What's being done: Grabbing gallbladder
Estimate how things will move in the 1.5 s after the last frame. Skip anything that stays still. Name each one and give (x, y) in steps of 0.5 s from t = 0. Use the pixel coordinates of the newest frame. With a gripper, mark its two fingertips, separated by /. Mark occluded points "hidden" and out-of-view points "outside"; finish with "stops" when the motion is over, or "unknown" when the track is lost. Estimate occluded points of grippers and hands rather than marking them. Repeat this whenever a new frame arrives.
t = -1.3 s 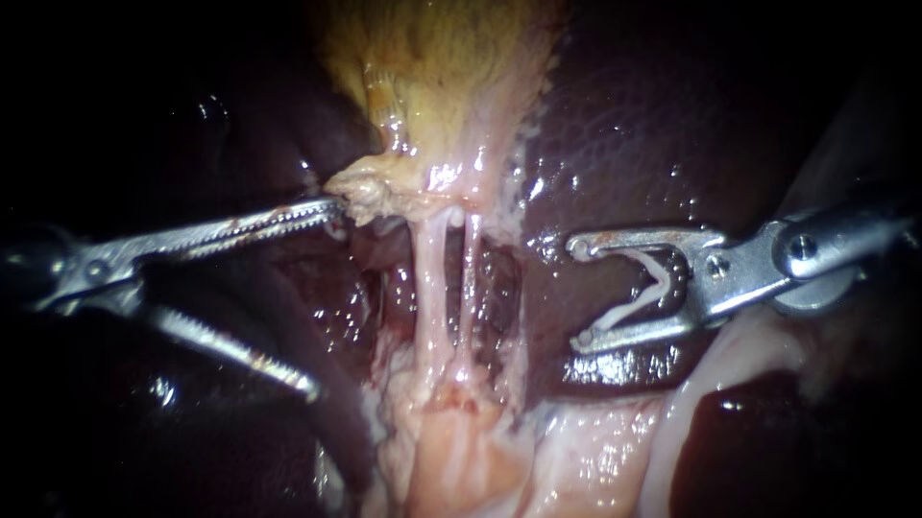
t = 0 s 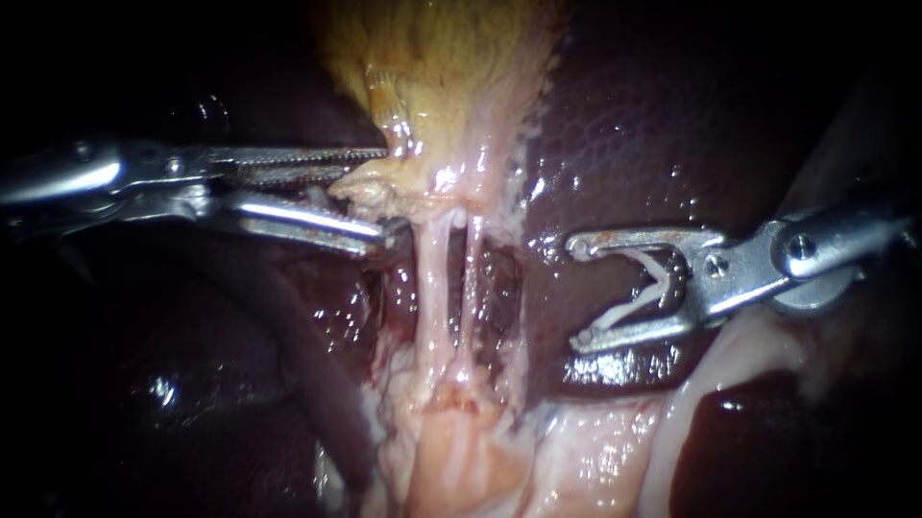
yellow gallbladder: (441, 98) (442, 94) (434, 86) (426, 82)
left gripper: (389, 152)/(386, 237) (383, 174)/(385, 187) (350, 153)/(352, 165) (329, 135)/(330, 147)

